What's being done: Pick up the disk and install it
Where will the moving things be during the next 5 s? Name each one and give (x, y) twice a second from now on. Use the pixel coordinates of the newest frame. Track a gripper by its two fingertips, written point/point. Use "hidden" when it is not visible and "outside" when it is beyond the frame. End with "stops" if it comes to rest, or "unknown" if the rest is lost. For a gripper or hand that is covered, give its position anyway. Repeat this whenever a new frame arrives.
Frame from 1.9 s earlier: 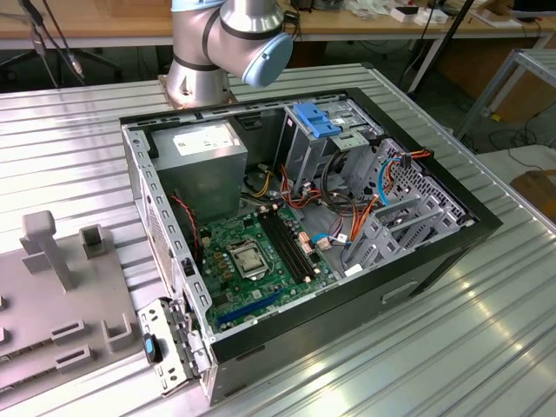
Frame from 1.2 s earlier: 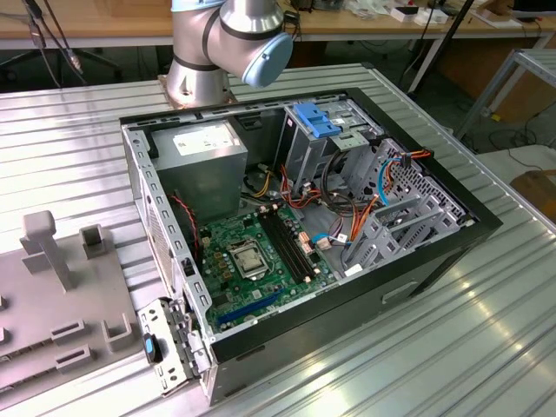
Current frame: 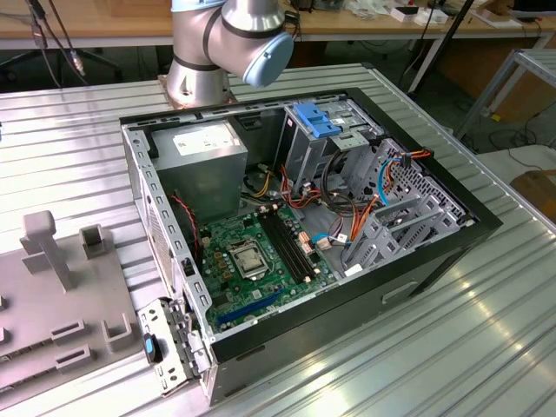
hard disk in blue caddy: hidden hidden (9, 76) (13, 71) (17, 67) (23, 65) (37, 63) (55, 62) (71, 65) (90, 64) (121, 63)
gripper: outside outside outside outside outside outside outside outside/(11, 6) outside/(32, 14) (57, 2)/(62, 15) (86, 2)/(92, 15)

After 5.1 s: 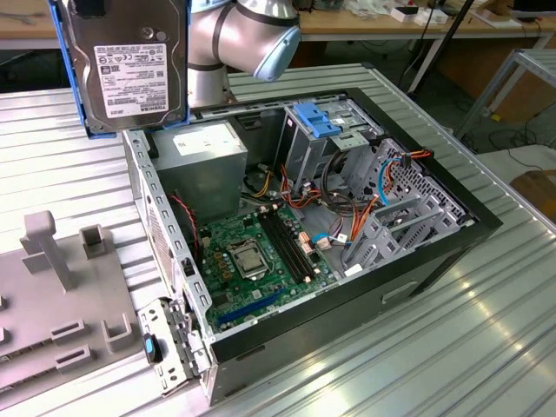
hard disk in blue caddy: (127, 63) (146, 61) (162, 61) (173, 61) (185, 62) (196, 62) (209, 69) (222, 79) (230, 87) (236, 92) (243, 99)
gripper: (94, 2)/(100, 15) (120, 2)/(127, 15) (130, 4)/(138, 17) (134, 10)/(141, 23) (157, 10)/(165, 23) (175, 12)/(183, 25) (184, 20)/(193, 34) (196, 31)/(206, 44) (206, 38)/(216, 52) (212, 43)/(223, 58) (220, 49)/(231, 65)

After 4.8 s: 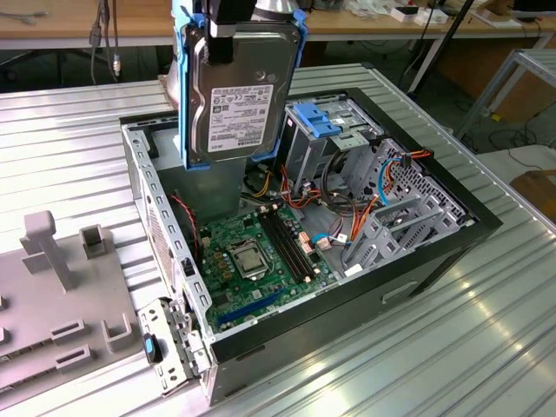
hard disk in blue caddy: (240, 96) (248, 103) (260, 108) (276, 109) (291, 110) (305, 111) (308, 111) (311, 110) (315, 110) stops
gripper: (216, 46)/(227, 61) (225, 54)/(236, 69) (232, 61)/(243, 77) (246, 68)/(259, 84) (276, 67)/(289, 82) (293, 65)/(306, 80) (297, 65)/(310, 80) (297, 65)/(311, 80) stops

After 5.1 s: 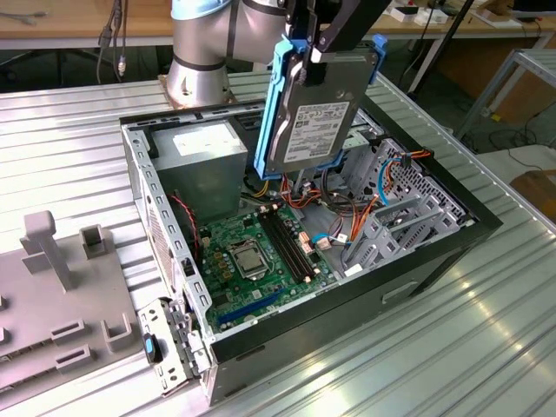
hard disk in blue caddy: (318, 111) (341, 116) (359, 123) (375, 133) (391, 144) (398, 145) (406, 144) (419, 143) (428, 142) (433, 145) (436, 151)
gripper: (303, 68)/(317, 82) (331, 73)/(346, 87) (344, 77)/(359, 92) (365, 90)/(381, 106) (385, 104)/(403, 120) (391, 104)/(408, 121) (399, 104)/(416, 120) (419, 101)/(436, 117) (425, 102)/(443, 117) (433, 106)/(450, 120) (435, 113)/(453, 127)

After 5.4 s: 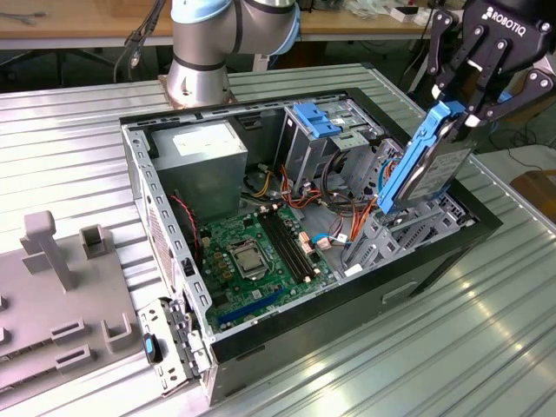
hard disk in blue caddy: (439, 156) (436, 162) (434, 167) (434, 167) (434, 167) (435, 168) (435, 171) (436, 172) (436, 173) stops
gripper: (439, 120)/(456, 135) (434, 128)/(451, 143) (434, 131)/(451, 146) (434, 131)/(451, 146) (434, 131)/(451, 146) (434, 134)/(451, 148) (435, 135)/(451, 150) (435, 137)/(452, 152) (435, 138)/(452, 153) (434, 141)/(451, 155) (433, 143)/(449, 158)

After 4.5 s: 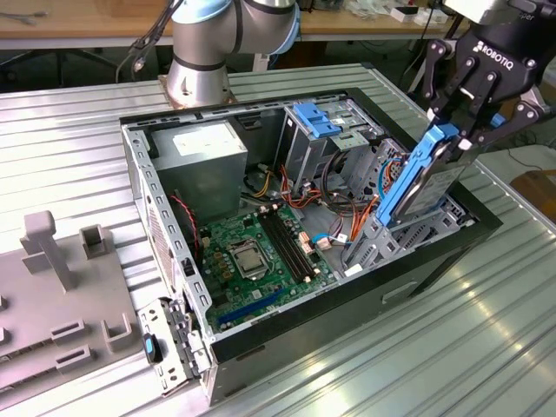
hard disk in blue caddy: (435, 175) (434, 176) (433, 178) (432, 181) (429, 184) (427, 188) (424, 192) (421, 195) (419, 199) (417, 201) (416, 203)
gripper: (434, 141)/(451, 155) (433, 143)/(449, 158) (432, 145)/(448, 160) (431, 146)/(447, 161) (429, 151)/(445, 166) (426, 156)/(441, 171) (423, 160)/(438, 175) (420, 165)/(435, 179) (418, 169)/(432, 184) (416, 173)/(430, 188) (416, 174)/(430, 188)

